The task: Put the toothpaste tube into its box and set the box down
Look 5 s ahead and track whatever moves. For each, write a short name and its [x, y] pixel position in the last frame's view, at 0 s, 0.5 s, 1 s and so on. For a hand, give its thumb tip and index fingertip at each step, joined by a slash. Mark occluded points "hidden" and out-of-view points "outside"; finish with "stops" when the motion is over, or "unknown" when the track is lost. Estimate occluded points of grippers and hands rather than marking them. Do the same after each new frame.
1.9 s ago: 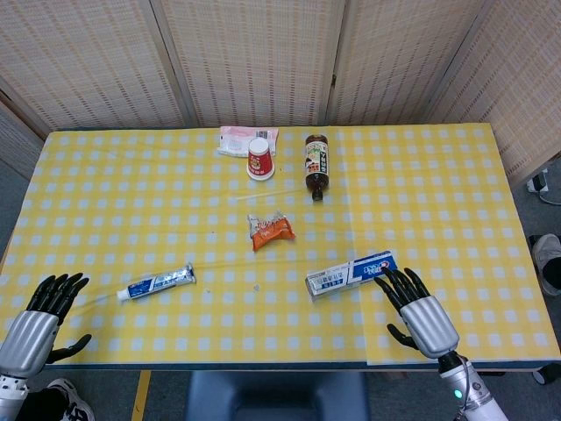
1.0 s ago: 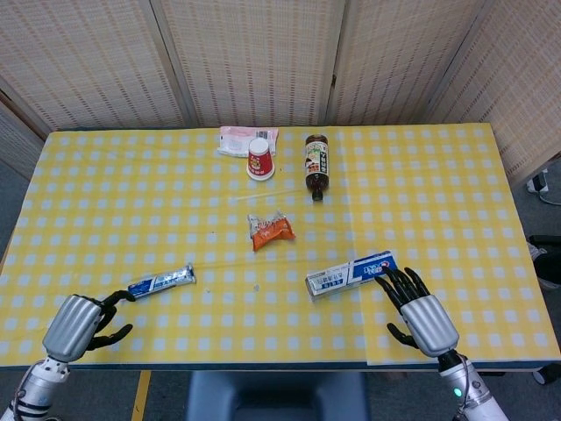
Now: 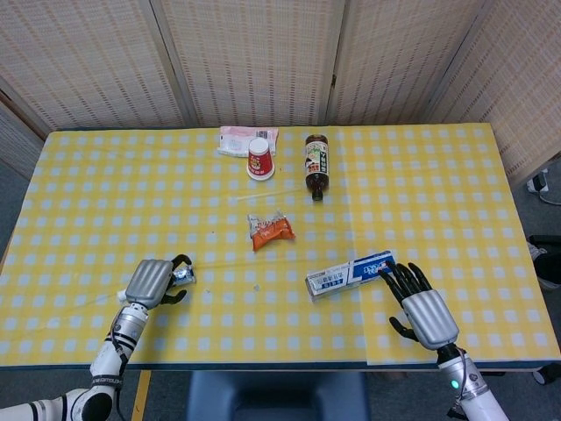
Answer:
toothpaste tube: [158, 283] [158, 283] [158, 283] [158, 284] [163, 286] [188, 283] [173, 285] [177, 284] [174, 283] [172, 275] [170, 258]
toothpaste box: [352, 275] [352, 275] [352, 275] [352, 275] [352, 275] [352, 275] [352, 275] [352, 275] [348, 280] [332, 272] [305, 271]
left robot hand: [186, 291]/[190, 263] [188, 289]/[192, 261] [181, 288]/[185, 261] [180, 287]/[181, 268] [184, 290]/[184, 271] [184, 288]/[180, 264] [174, 291]/[167, 266] [174, 292]/[168, 266] [171, 290]/[166, 264] [166, 282]/[160, 255] [163, 263]/[156, 233]
right robot hand: [390, 318]/[379, 271] [393, 317]/[381, 268] [391, 317]/[380, 269] [391, 318]/[380, 270] [386, 316]/[372, 269] [368, 303]/[348, 260] [358, 295]/[340, 260] [353, 289]/[341, 261] [352, 290]/[344, 265] [336, 283]/[333, 258] [307, 283]/[303, 253]

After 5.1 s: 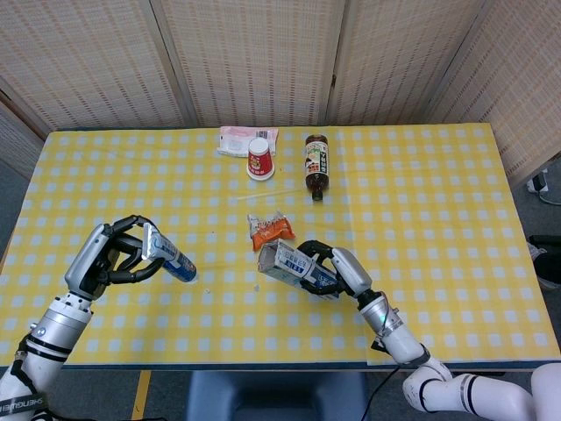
toothpaste tube: [169, 254] [184, 250] [191, 253] [195, 258] [203, 268] [221, 283] hidden hidden hidden hidden hidden
toothpaste box: [300, 271] [260, 288] [241, 293] [234, 289] [230, 288] [233, 288] [240, 289] [276, 279] [318, 275] [317, 285] [318, 286]
left robot hand: [162, 260]/[155, 229] [176, 253]/[167, 217] [183, 256]/[176, 219] [187, 262]/[182, 228] [195, 271]/[191, 240] [206, 280]/[193, 209] [190, 269]/[169, 186] [139, 260]/[119, 196] [97, 268]/[80, 217] [97, 283]/[84, 232] [88, 303]/[76, 250]
right robot hand: [302, 282]/[297, 252] [264, 301]/[259, 268] [245, 307]/[240, 271] [239, 303]/[235, 264] [235, 303]/[231, 261] [237, 303]/[233, 262] [245, 304]/[239, 265] [280, 290]/[273, 259] [322, 286]/[316, 261] [323, 294]/[309, 257] [348, 306]/[333, 259]

